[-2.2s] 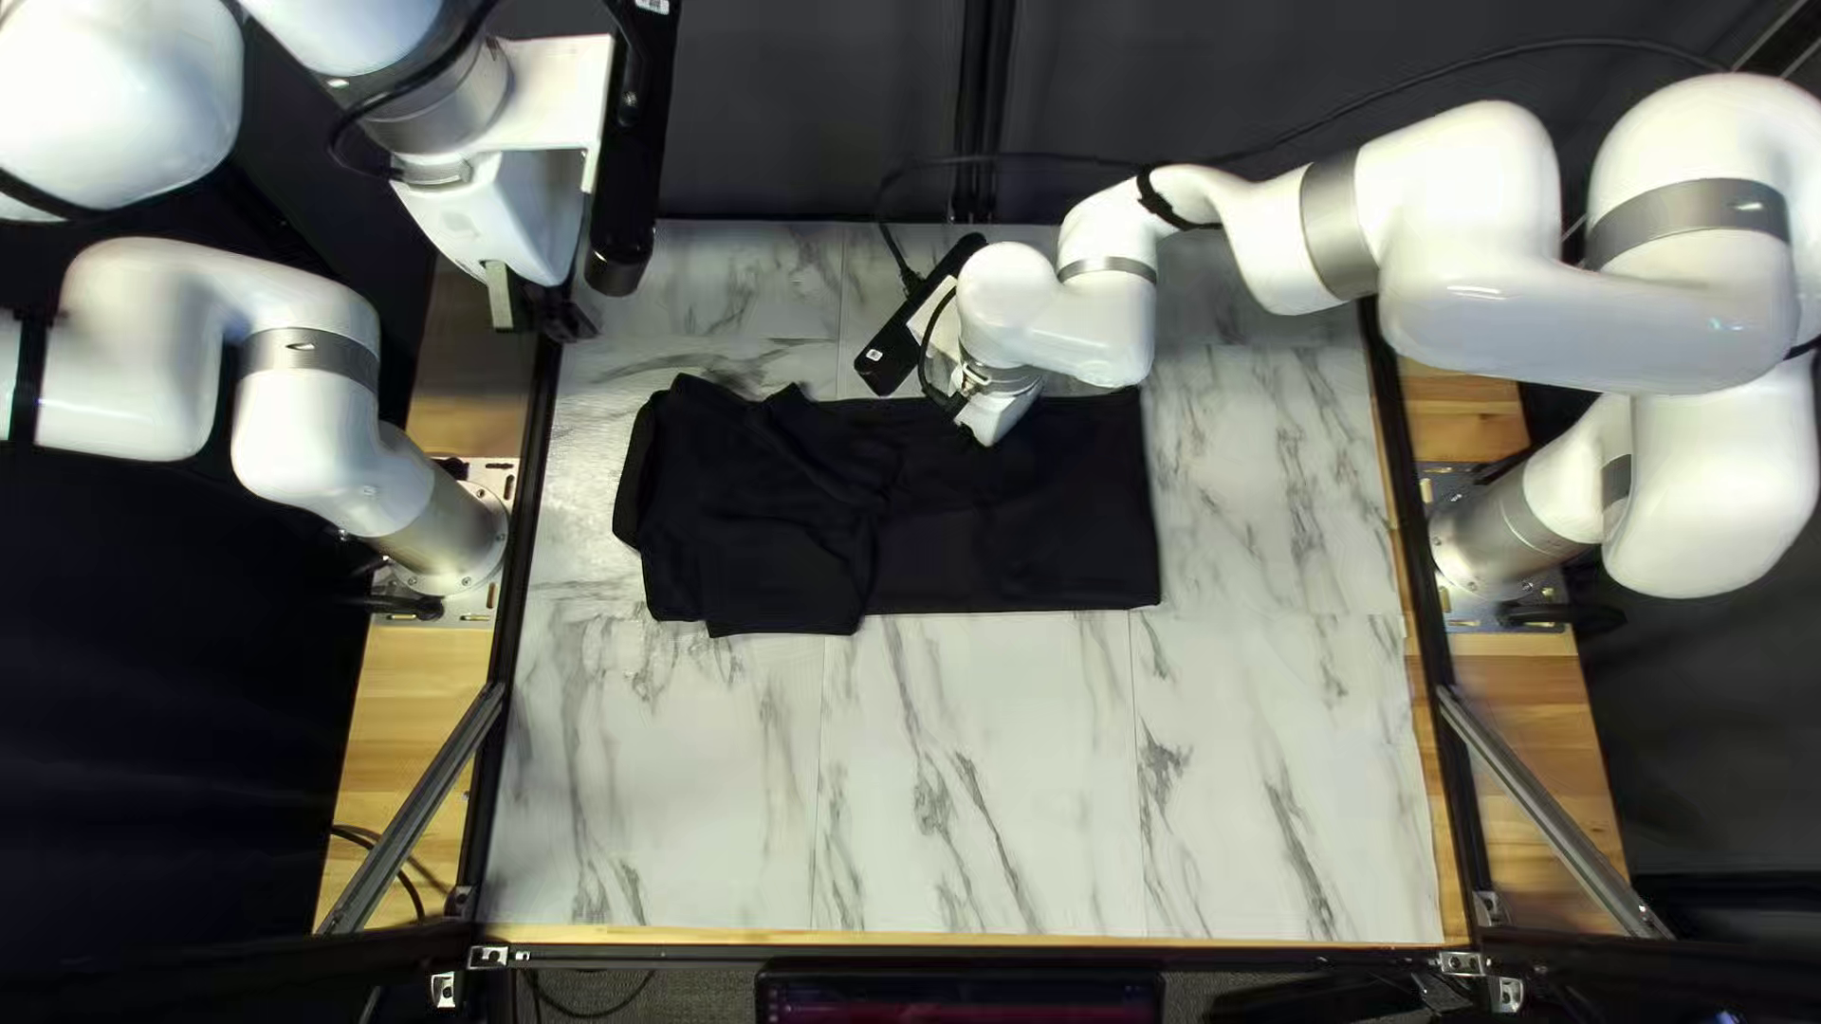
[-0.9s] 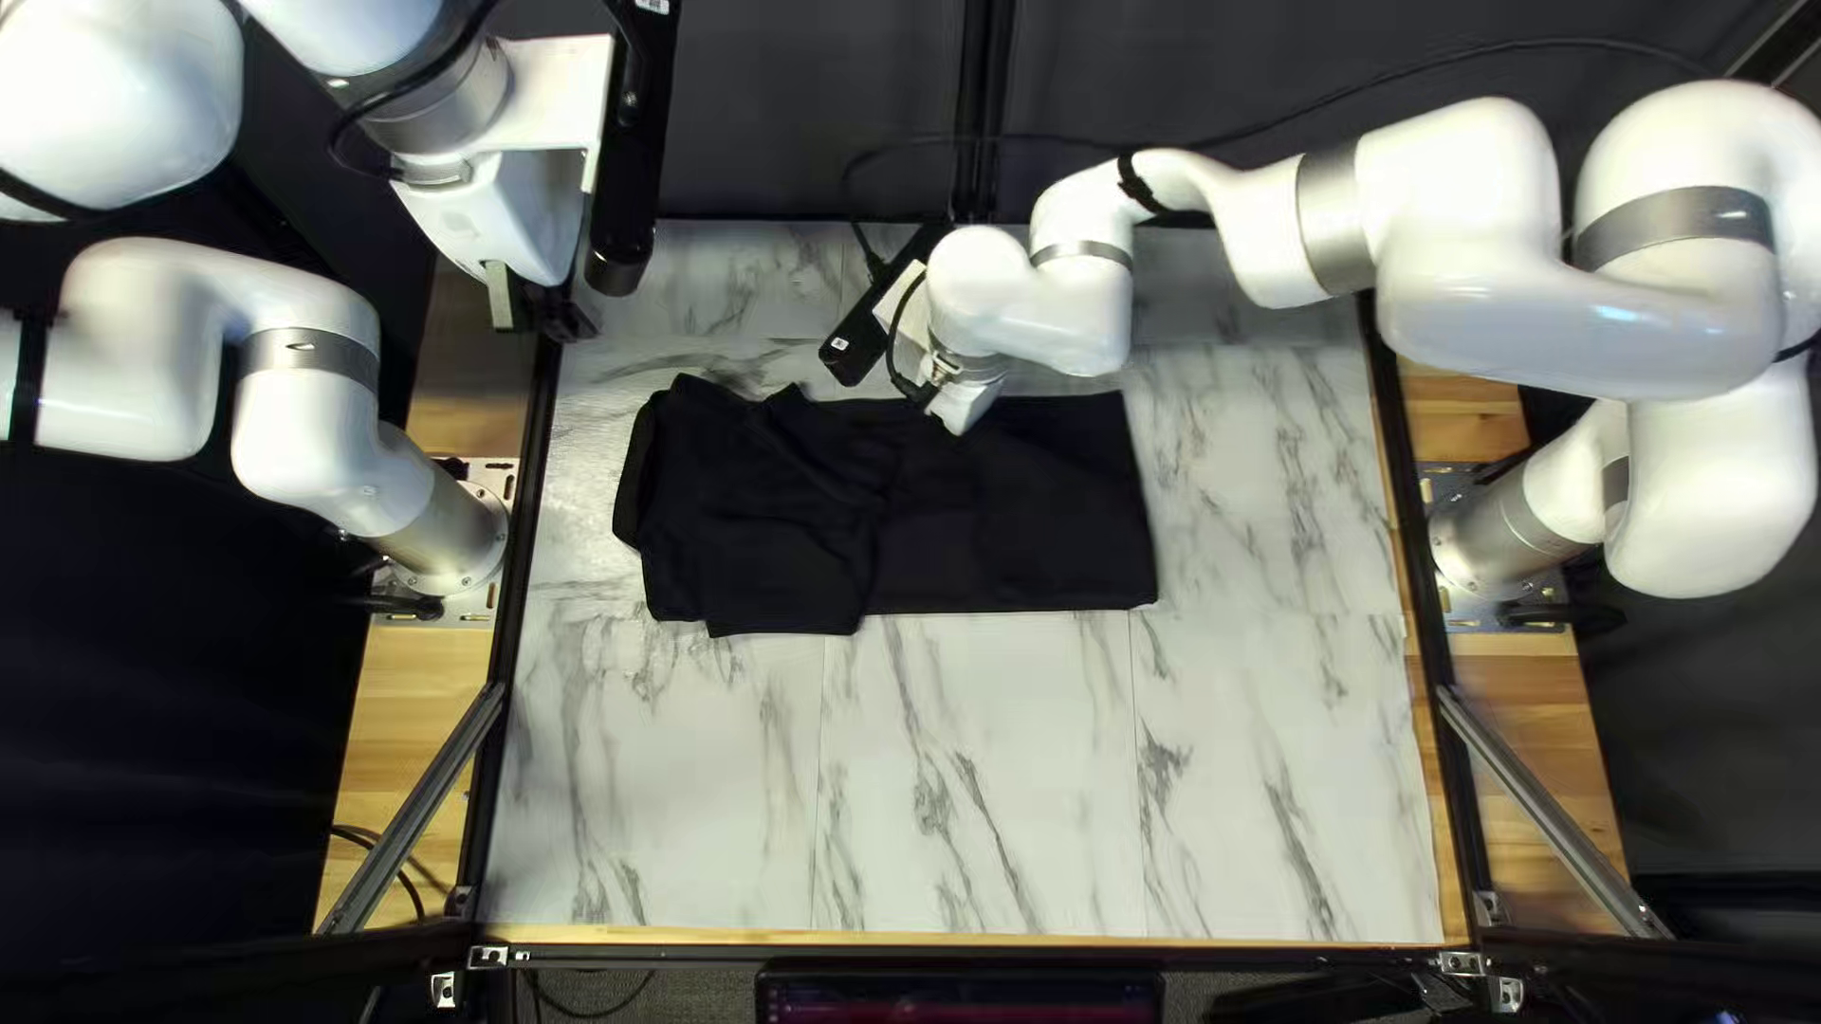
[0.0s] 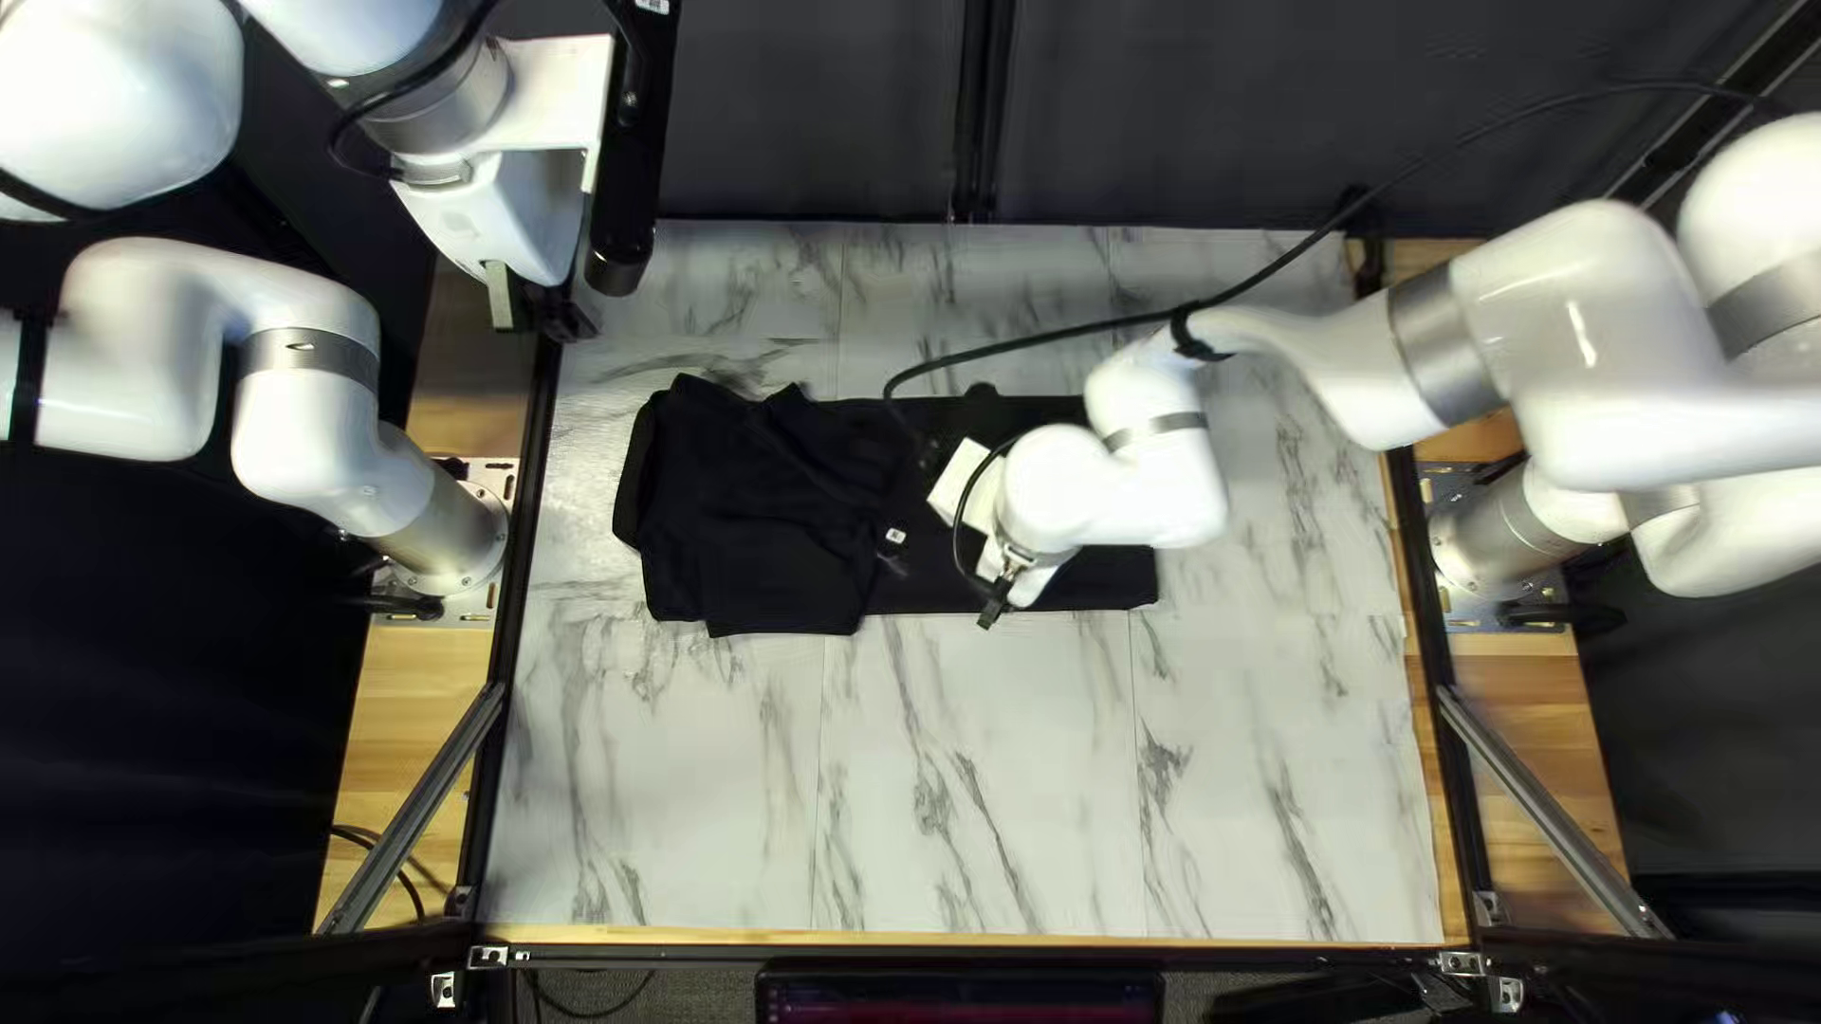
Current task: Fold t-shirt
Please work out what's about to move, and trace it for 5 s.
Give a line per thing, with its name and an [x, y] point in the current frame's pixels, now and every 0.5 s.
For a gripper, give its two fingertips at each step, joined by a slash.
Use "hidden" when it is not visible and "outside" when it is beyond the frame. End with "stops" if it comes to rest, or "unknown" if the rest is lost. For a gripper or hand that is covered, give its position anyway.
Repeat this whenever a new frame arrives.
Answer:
right gripper: [982, 626]/[959, 589] [954, 623]/[934, 589] [947, 609]/[939, 595] [914, 602]/[907, 591] [890, 596]/[883, 586] [899, 590]/[888, 573] [909, 585]/[893, 559] [910, 587]/[891, 557] [885, 606]/[872, 586] [865, 602]/[860, 593] [855, 604]/[846, 588]

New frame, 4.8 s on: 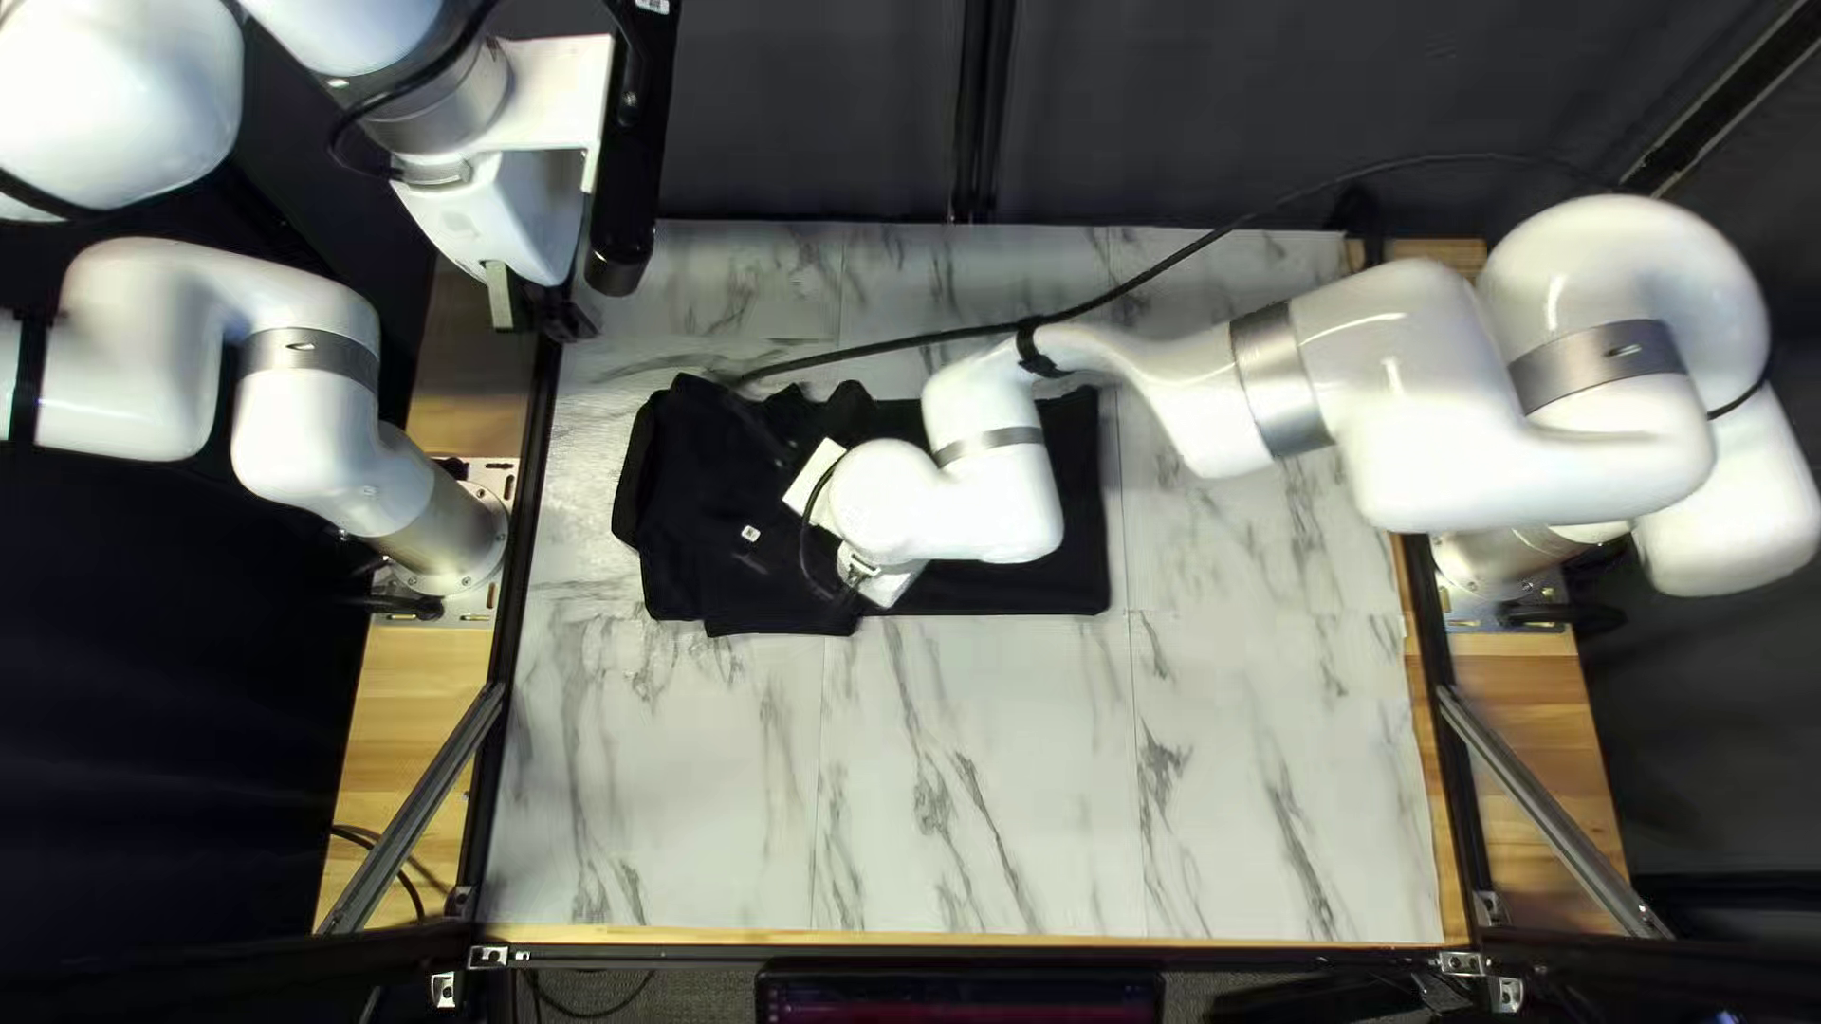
left gripper: [566, 341]/[592, 327] [566, 341]/[592, 327] [566, 341]/[592, 327] [566, 341]/[592, 327] [566, 341]/[592, 327] [588, 344]/[612, 329] [636, 352]/[659, 334] [685, 359]/[706, 339] [782, 408]/[796, 377] [893, 474]/[898, 428] [908, 483]/[908, 435]
right gripper: [856, 600]/[851, 592] [854, 606]/[840, 580] [865, 527]/[847, 494] [915, 463]/[895, 426] [1073, 411]/[1053, 380] [1230, 376]/[1207, 354] [1277, 372]/[1248, 351] [1323, 368]/[1288, 348] [1340, 367]/[1303, 347] stops

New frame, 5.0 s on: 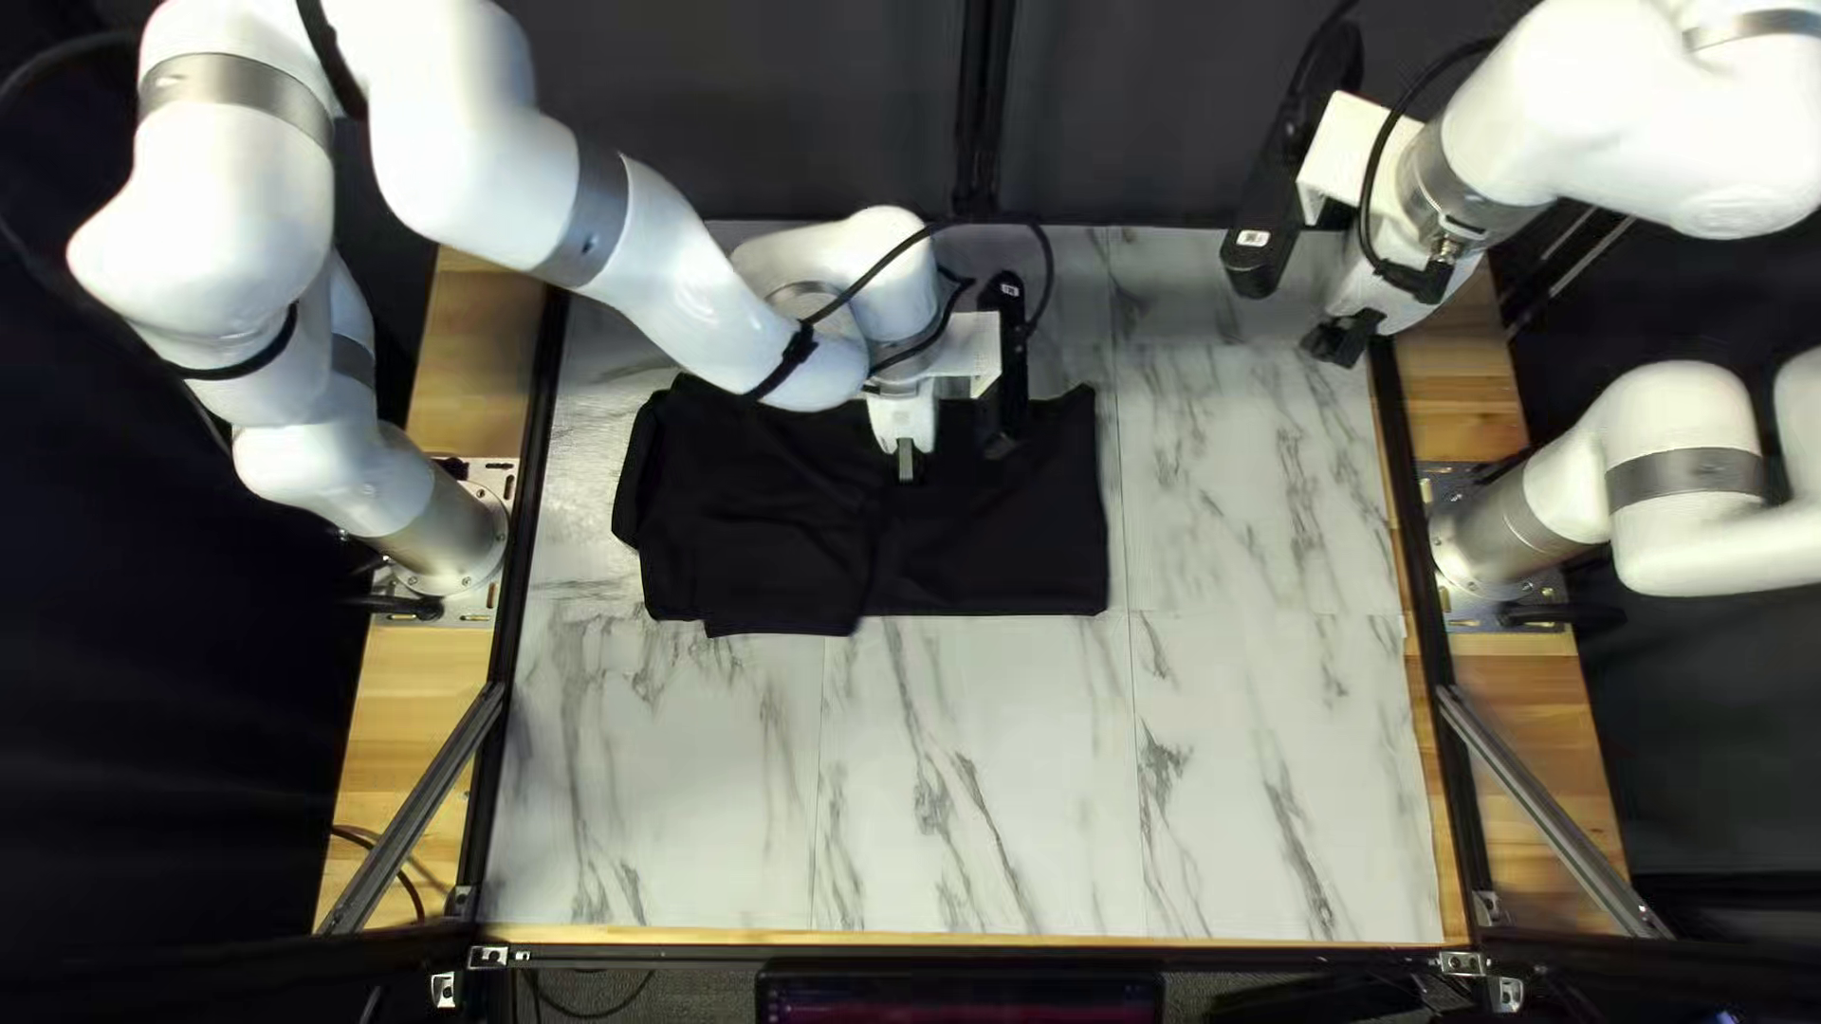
left gripper: [908, 484]/[908, 435] [913, 475]/[913, 430] [913, 472]/[913, 435] [905, 463]/[905, 442] [888, 452]/[888, 441] [870, 451]/[870, 439] [867, 480]/[868, 448] [871, 528]/[875, 484] [877, 580]/[881, 538] [882, 628]/[888, 590] [875, 619]/[878, 608]

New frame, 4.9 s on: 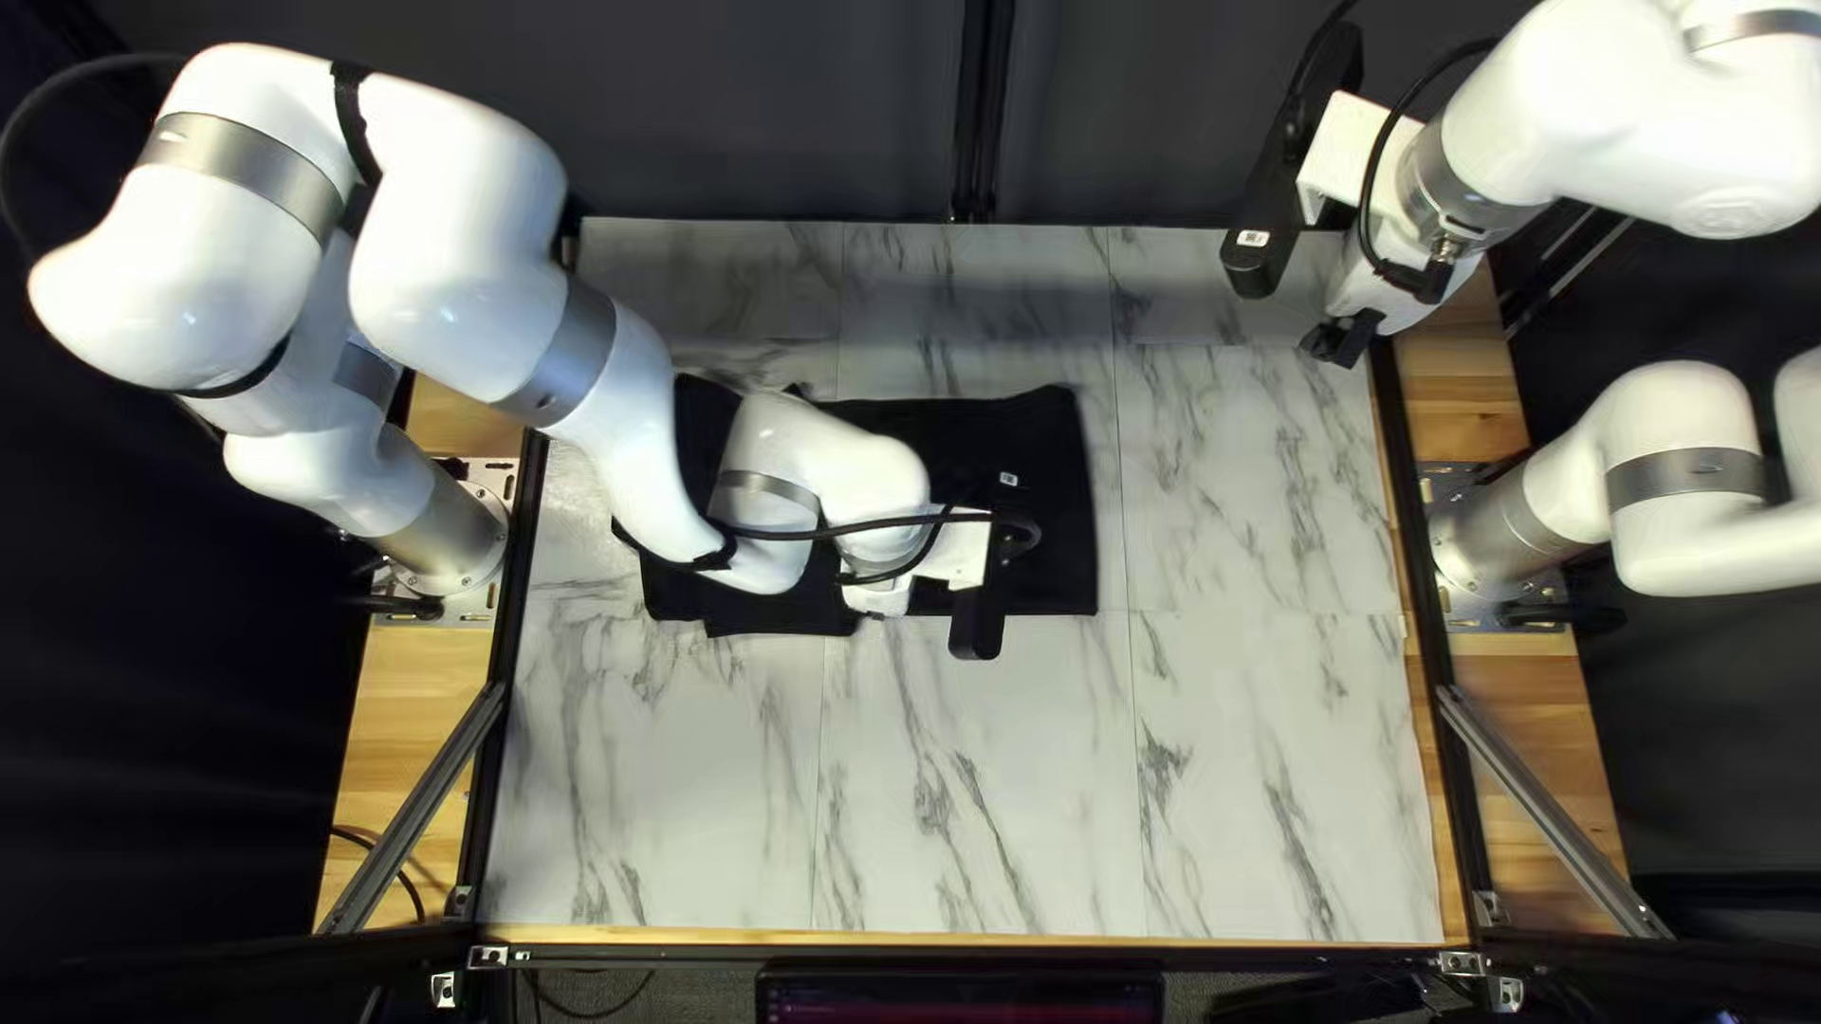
left gripper: [882, 617]/[885, 606] [852, 625]/[855, 614] [854, 660]/[859, 614] [849, 606]/[858, 561] [866, 496]/[874, 451] [875, 476]/[879, 437] [872, 467]/[875, 450] [862, 469]/[865, 447] [850, 476]/[853, 440] [839, 488]/[842, 442] [829, 523]/[836, 480]

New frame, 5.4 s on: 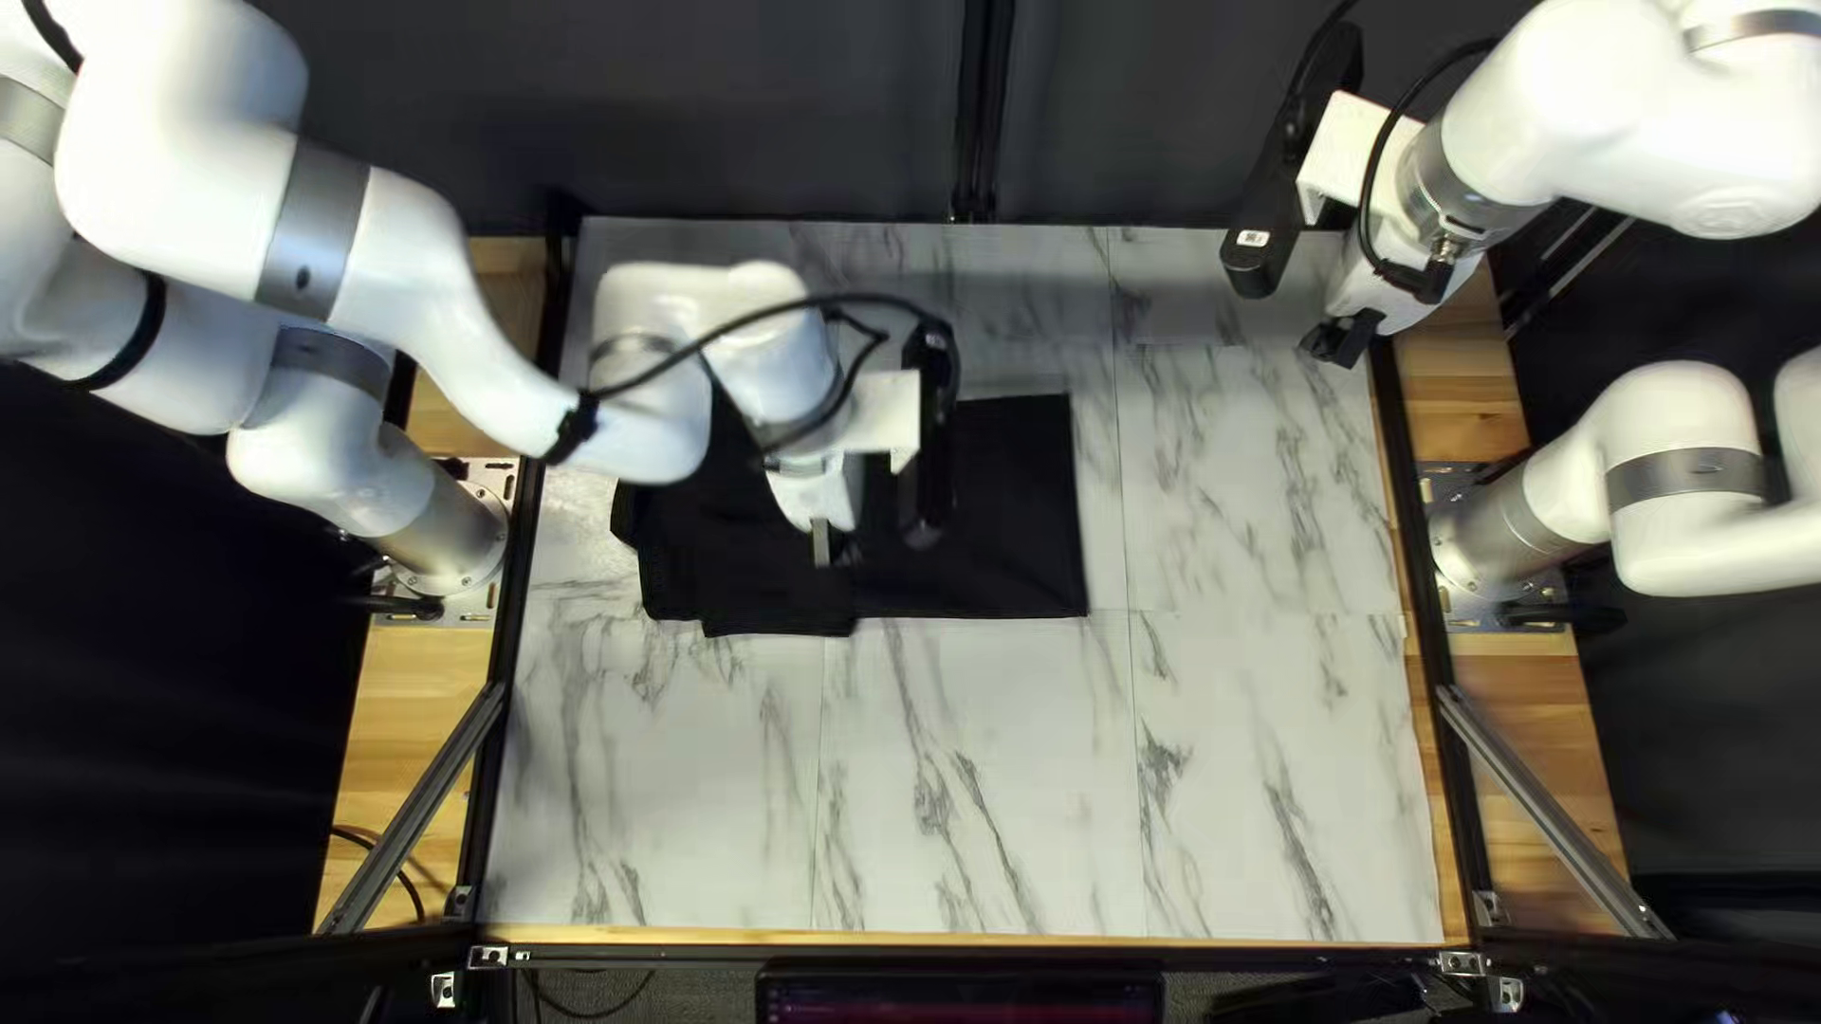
left gripper: [822, 566]/[845, 538] [841, 654]/[863, 622] [851, 657]/[867, 628] [848, 624]/[855, 611] [841, 607]/[847, 595] [841, 590]/[847, 578] [838, 532]/[844, 521] [828, 560]/[834, 548] [827, 619]/[835, 597] [825, 658]/[836, 616] [880, 668]/[893, 626]

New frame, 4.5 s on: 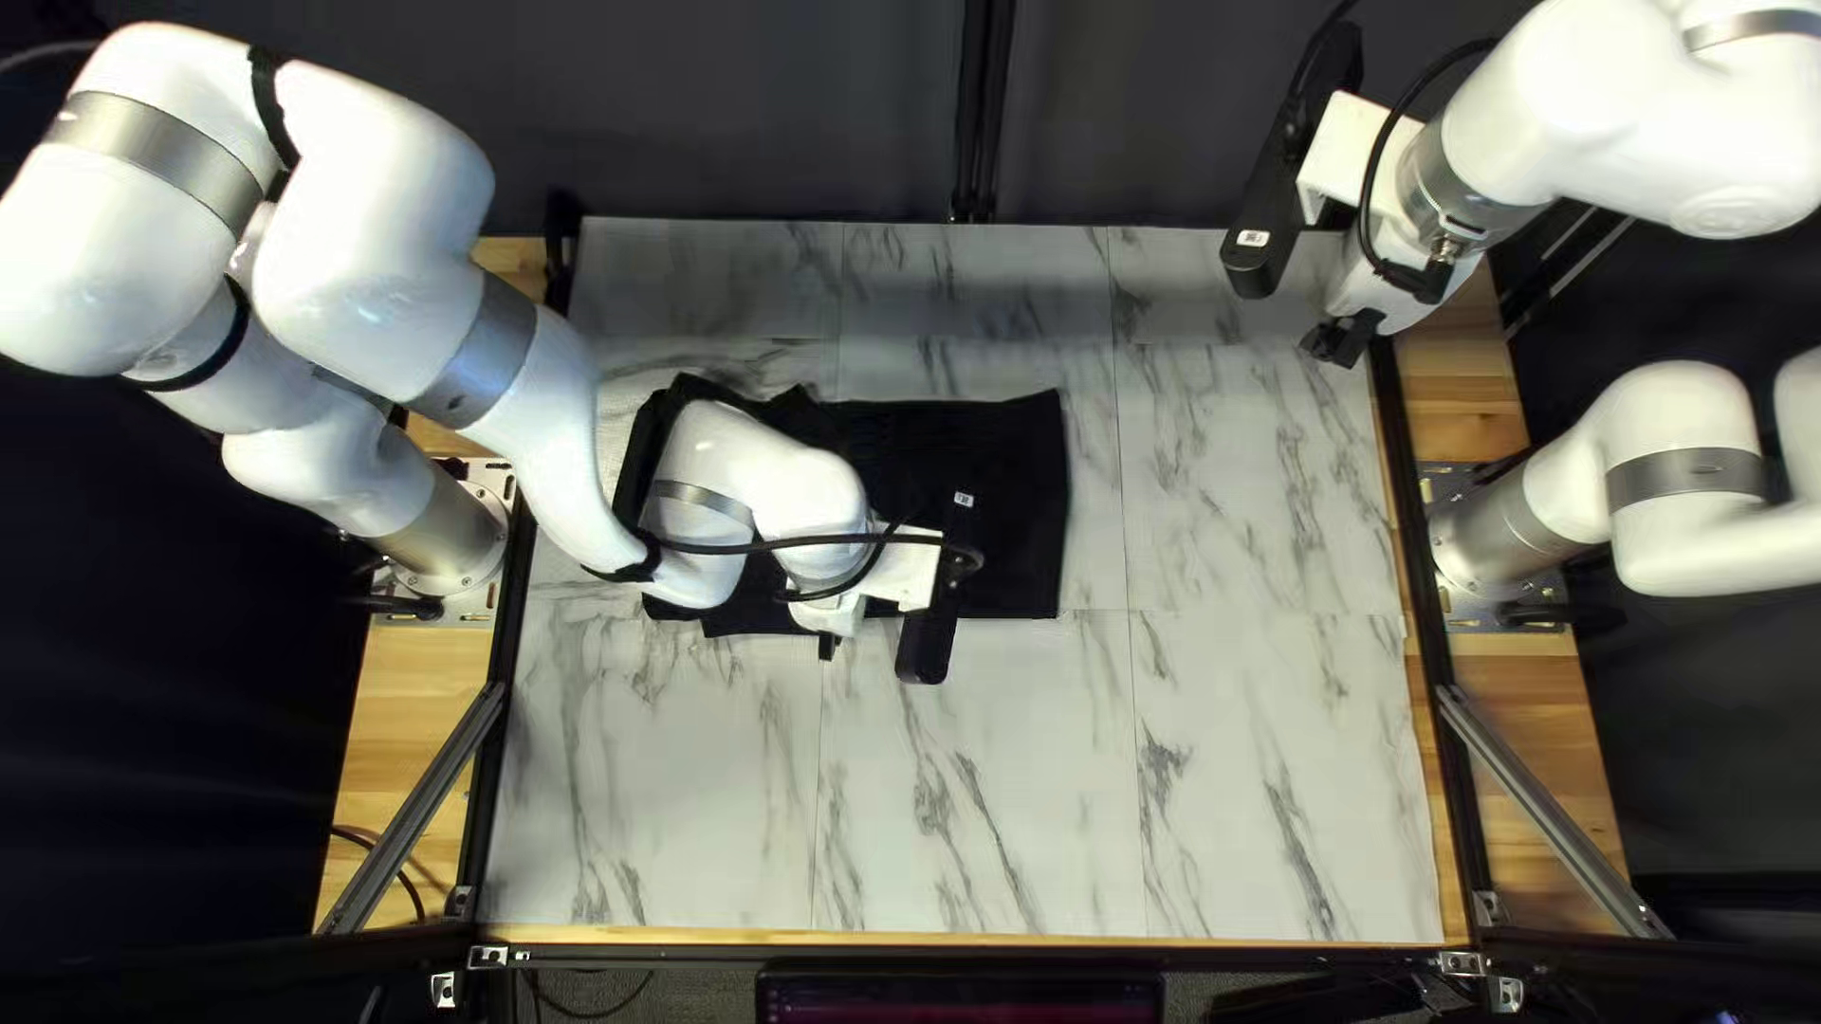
left gripper: [825, 660]/[837, 617] [882, 669]/[895, 626] [930, 669]/[944, 627] [966, 657]/[978, 614] [985, 666]/[994, 623] [989, 645]/[995, 616] [990, 622]/[994, 606] [993, 649]/[1000, 611] [993, 661]/[1005, 619] [999, 645]/[1008, 606] [1017, 621]/[1020, 609]

